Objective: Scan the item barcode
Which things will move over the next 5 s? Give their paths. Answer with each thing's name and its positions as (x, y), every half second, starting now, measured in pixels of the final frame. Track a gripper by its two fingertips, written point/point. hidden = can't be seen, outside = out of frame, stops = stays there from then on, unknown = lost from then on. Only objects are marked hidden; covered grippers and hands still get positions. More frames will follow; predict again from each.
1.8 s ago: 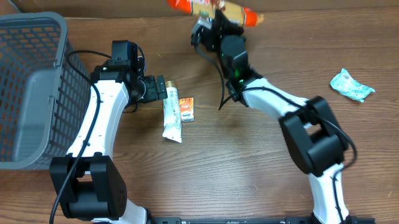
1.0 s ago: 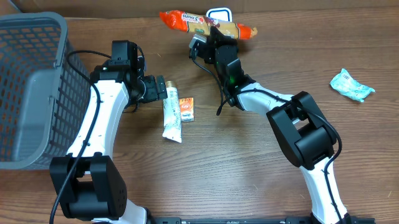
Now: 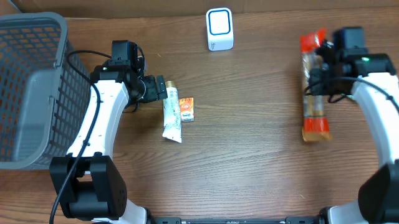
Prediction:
spaghetti pack with red ends: (315, 86) (329, 110) stops
small orange packet: (186, 110) (186, 110) (186, 110) (186, 110) (188, 109) (199, 104) (218, 81) (233, 63) hidden hidden hidden
teal crinkled pouch: (351, 86) (372, 89) stops
robot's right gripper: (316, 88)/(317, 88) (320, 92)/(345, 99) (242, 59)/(258, 61) (192, 92)/(207, 93) (187, 113)/(192, 114) (212, 95)/(212, 95) (236, 66)/(236, 66) (234, 58)/(235, 58) (228, 7)/(228, 6) (225, 20)/(225, 20) (224, 21)/(224, 20)

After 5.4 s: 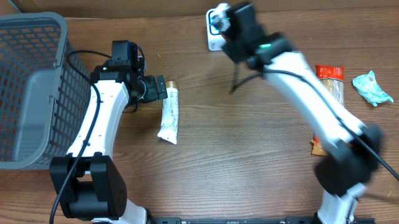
small orange packet: hidden (294, 105) (305, 116) hidden (305, 116) stops
white tube with gold cap: (170, 113) (170, 113) (170, 113) (170, 113) (170, 113) (183, 112) (224, 112) (225, 113) stops
robot's right gripper: (242, 41)/(243, 41) (299, 107)/(299, 107) (279, 75)/(305, 82) (199, 94)/(213, 97) (169, 120)/(182, 121) (191, 117)/(192, 118) (223, 120)/(229, 118) (213, 109)/(235, 103) (234, 100)/(251, 99) (207, 118)/(231, 101) (223, 115)/(232, 108)

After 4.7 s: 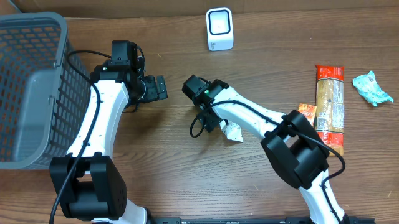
white tube with gold cap: (224, 114) (229, 113) (233, 113) (234, 112) (235, 112) (238, 110) (245, 110) (251, 114) (254, 117) stops
robot's right gripper: (215, 121)/(236, 104) (227, 112)/(231, 109) (234, 109)/(238, 107) (222, 100)/(246, 92) (242, 106)/(259, 111) (240, 126)/(243, 127) (254, 120)/(254, 120) (236, 139)/(254, 125) (231, 134)/(253, 120) (242, 137)/(263, 121) (253, 128)/(275, 116)

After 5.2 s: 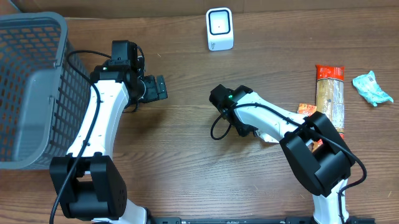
white tube with gold cap: (257, 116) (257, 115) (214, 118) (215, 129) (216, 131) (215, 131) (217, 133) (237, 128) (256, 122) stops
robot's right gripper: (254, 126)/(269, 118) (260, 121)/(261, 121) (217, 125)/(218, 125) (236, 123)/(254, 121) (214, 107)/(232, 99) (210, 127)/(222, 119) (212, 120)/(213, 120) (228, 117)/(244, 115) (245, 94)/(265, 88) (249, 116)/(266, 114) (254, 121)/(254, 121)

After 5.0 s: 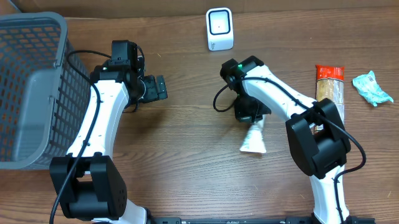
white tube with gold cap: (256, 123) (201, 127) (223, 131) (226, 130) (226, 130) (226, 126) (225, 107) (224, 88) (237, 75) (236, 26) (234, 21)
robot's right gripper: (254, 121)/(254, 121) (202, 126)/(202, 126) (229, 123)/(243, 126) (229, 114)/(251, 112) (227, 133)/(245, 133) (222, 130)/(238, 131) (230, 132)/(230, 132) (227, 95)/(227, 95) (239, 79)/(239, 79) (240, 28)/(240, 28) (236, 26)/(236, 26)

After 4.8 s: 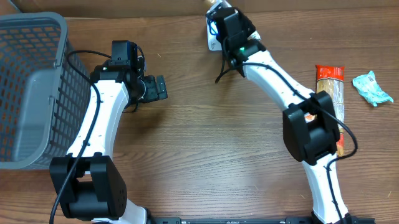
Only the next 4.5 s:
small orange packet: (305, 116) (305, 116) (305, 116) (305, 116) (312, 117) (317, 118) stops
white tube with gold cap: (234, 20) (234, 24) hidden (295, 92) (301, 106) (306, 118) stops
robot's right gripper: (237, 22)/(238, 21) (238, 27)/(239, 27) (251, 46)/(251, 46) (294, 95)/(294, 95) (295, 117)/(295, 117) (299, 93)/(333, 101) (310, 44)/(351, 48) (359, 35)/outside (331, 103)/(370, 105) (309, 124)/(342, 125)

